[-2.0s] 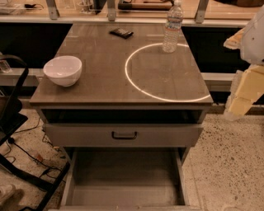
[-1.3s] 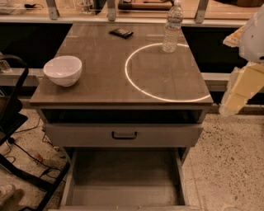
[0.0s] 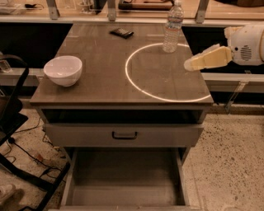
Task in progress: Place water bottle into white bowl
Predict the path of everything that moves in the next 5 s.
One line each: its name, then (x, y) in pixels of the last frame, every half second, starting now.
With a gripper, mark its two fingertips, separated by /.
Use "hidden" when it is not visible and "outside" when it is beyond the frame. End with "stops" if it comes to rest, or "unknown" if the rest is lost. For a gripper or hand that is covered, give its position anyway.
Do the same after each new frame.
robot gripper: (186, 66)/(191, 61) (183, 63)/(188, 58) (177, 56)/(182, 50) (170, 45)/(177, 41) (163, 35)/(171, 31) (163, 33)/(172, 29) (164, 30)/(172, 26) (161, 28)/(170, 24) (159, 29)/(168, 24) (162, 26)/(168, 23) (164, 26)/(168, 23)

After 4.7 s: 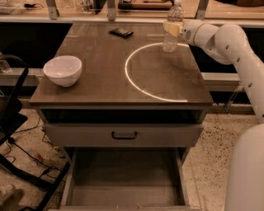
clear plastic water bottle: (173, 27) (172, 27) (170, 23) (166, 15) (158, 2) (147, 1) (132, 2) (121, 2) (114, 0) (97, 2) (81, 11)
robot gripper: (164, 26)/(169, 23) (164, 26)/(168, 23) (162, 22)/(166, 20) (158, 14)/(162, 12) (150, 0)/(155, 0) (139, 0)/(144, 0) (123, 0)/(128, 0) (112, 1)/(117, 0) (106, 0)/(111, 0) (88, 1)/(94, 0) (70, 11)/(77, 7)

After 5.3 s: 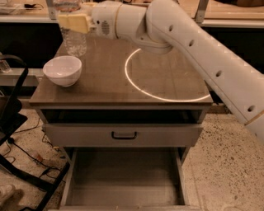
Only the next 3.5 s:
clear plastic water bottle: (71, 20) (61, 27) (51, 35) (51, 39) (54, 43) (59, 46) (66, 49) (65, 49)
white bowl: (63, 70) (63, 70) (63, 70) (63, 70) (63, 70) (64, 71) (66, 71) (68, 71)
robot gripper: (58, 20)/(66, 14) (48, 28)/(57, 22) (38, 37)/(48, 30) (39, 41)/(48, 34) (43, 45)/(52, 37) (48, 48)/(57, 40) (56, 52)/(64, 44) (54, 52)/(63, 44)

